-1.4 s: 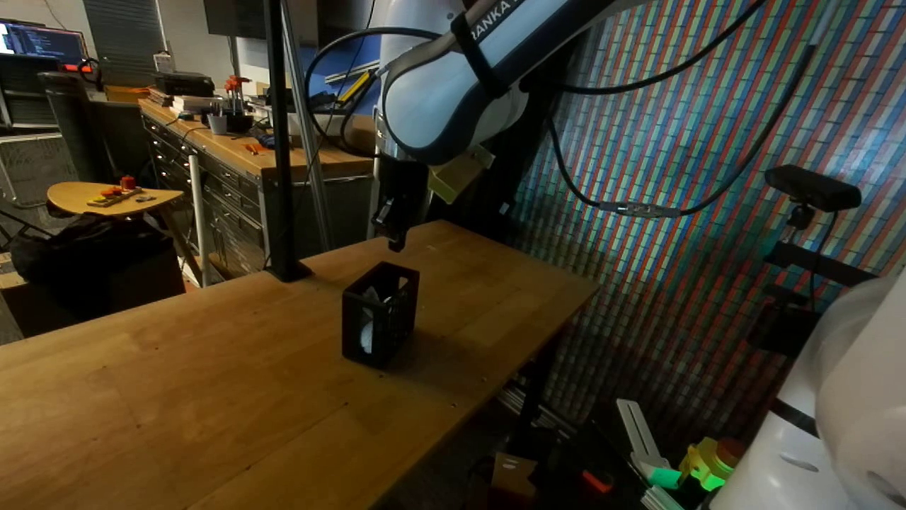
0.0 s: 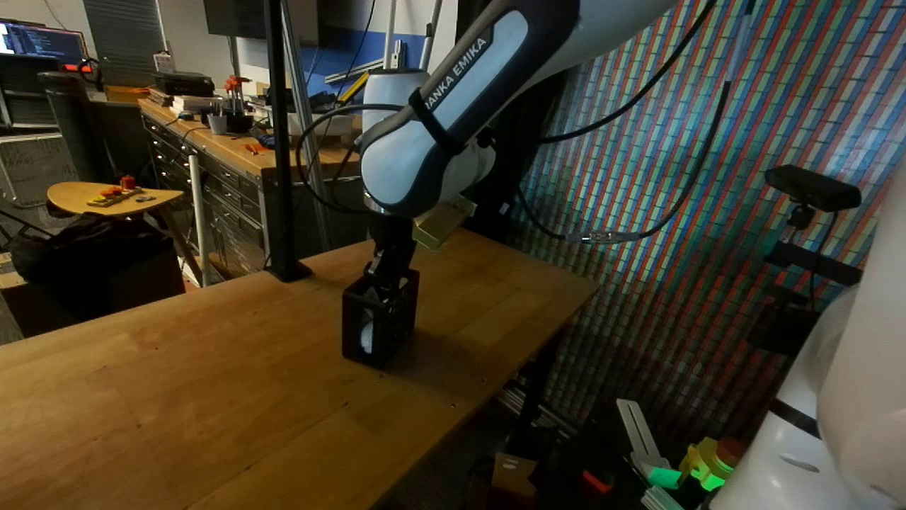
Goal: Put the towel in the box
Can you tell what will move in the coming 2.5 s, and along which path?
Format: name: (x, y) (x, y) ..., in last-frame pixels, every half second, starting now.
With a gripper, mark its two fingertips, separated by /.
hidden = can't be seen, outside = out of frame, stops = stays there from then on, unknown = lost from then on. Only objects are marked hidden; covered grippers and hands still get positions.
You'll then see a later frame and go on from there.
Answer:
gripper: (393, 295)/(390, 298) (389, 305)/(386, 308) (384, 316)/(382, 319) (383, 316)/(381, 319) (389, 290)/(386, 293) (389, 224)/(381, 231)

